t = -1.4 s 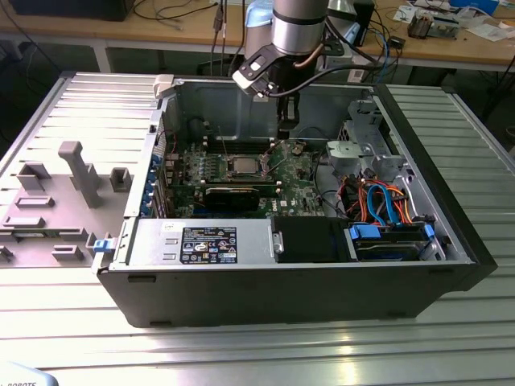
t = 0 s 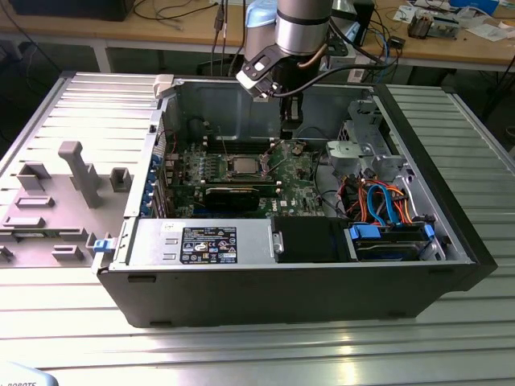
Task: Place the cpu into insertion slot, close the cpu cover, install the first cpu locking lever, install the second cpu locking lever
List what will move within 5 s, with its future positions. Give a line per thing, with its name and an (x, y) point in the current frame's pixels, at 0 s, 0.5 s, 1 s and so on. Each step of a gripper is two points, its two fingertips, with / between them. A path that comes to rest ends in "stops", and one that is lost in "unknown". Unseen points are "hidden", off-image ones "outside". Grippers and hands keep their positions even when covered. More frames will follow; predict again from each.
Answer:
gripper: (285, 138)/(285, 138) (285, 138)/(285, 138) (285, 138)/(285, 138) (294, 141)/(294, 141) (297, 146)/(297, 146) (292, 150)/(292, 150) (291, 150)/(291, 150) (291, 150)/(291, 150) (290, 150)/(290, 150) (288, 150)/(288, 150) (283, 150)/(283, 150)

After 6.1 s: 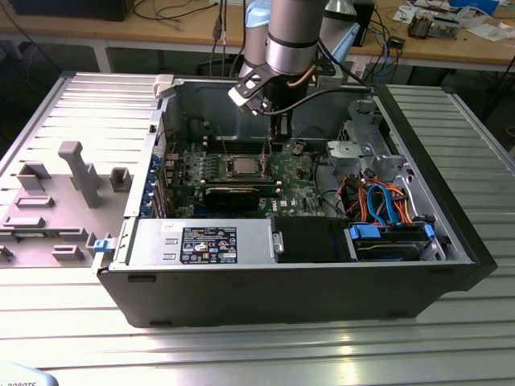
metal CPU cover frame: (266, 153) (261, 156) (256, 159) (251, 162) (246, 165) stops
gripper: (275, 150)/(275, 150) (273, 150)/(273, 150) (272, 150)/(272, 150) (271, 150)/(271, 150) (260, 152)/(260, 152) (249, 155)/(249, 155) (239, 159)/(239, 159) (235, 162)/(235, 162) (233, 164)/(233, 164) (235, 160)/(235, 160) (247, 161)/(247, 161)

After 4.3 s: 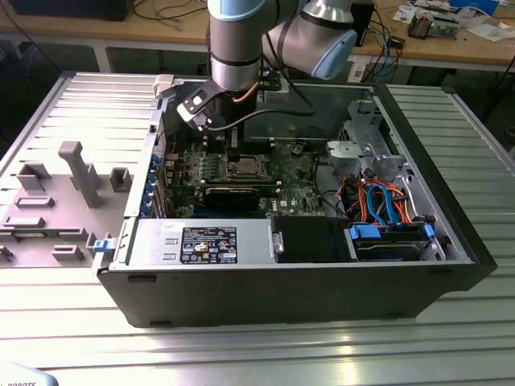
gripper: (233, 161)/(233, 160) (244, 161)/(244, 160) (248, 161)/(248, 161) (248, 161)/(248, 161) (248, 161)/(248, 161) (249, 160)/(249, 160) (249, 155)/(249, 155) (250, 149)/(250, 149) (250, 142)/(250, 142) stops

